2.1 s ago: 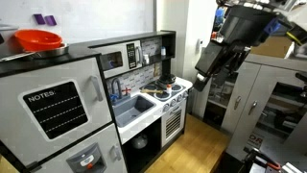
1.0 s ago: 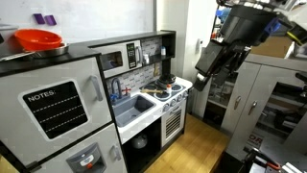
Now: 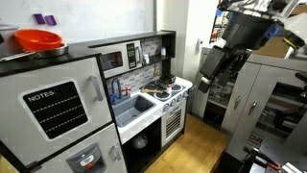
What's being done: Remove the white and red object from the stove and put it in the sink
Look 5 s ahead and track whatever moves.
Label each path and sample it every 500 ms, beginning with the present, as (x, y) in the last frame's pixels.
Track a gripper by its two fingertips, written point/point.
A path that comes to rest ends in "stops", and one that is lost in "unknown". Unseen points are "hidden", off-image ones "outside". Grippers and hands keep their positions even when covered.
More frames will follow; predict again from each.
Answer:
gripper: (220, 85)/(203, 91) (229, 81)/(218, 89) (220, 75)/(211, 82) (219, 74)/(210, 82) (218, 74)/(209, 81) (202, 69)/(195, 76) (184, 71)/(176, 77) (178, 78)/(170, 83) (179, 78)/(171, 84) (184, 84)/(176, 88) (177, 85)/(169, 88)

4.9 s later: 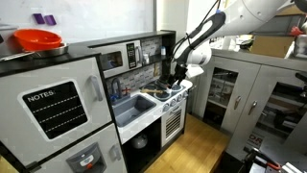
white shaker with red cap: (169, 89) (169, 89) (169, 89) (167, 87) (162, 85) (154, 86) (150, 88) (146, 92) (147, 97) (148, 102) (149, 101)
gripper: (178, 85)/(170, 88) (173, 87)/(166, 90) (169, 87)/(166, 89) (167, 87)/(165, 88) (162, 83)/(159, 84) (154, 85)/(151, 87) (144, 90)/(142, 91) (144, 92)/(142, 94) (145, 96)/(143, 98) (146, 103)/(144, 104) (148, 99)/(146, 101)

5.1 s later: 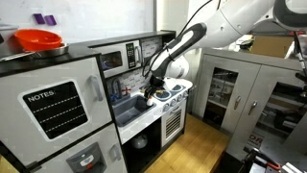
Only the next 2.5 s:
white shaker with red cap: (150, 101) (148, 102) (148, 105) (137, 113) (134, 110) (131, 109)
gripper: (148, 99)/(146, 101) (146, 100)/(144, 102) (146, 105)/(144, 108) (147, 103)/(142, 109) (149, 102)/(144, 106) (168, 95)/(160, 98)

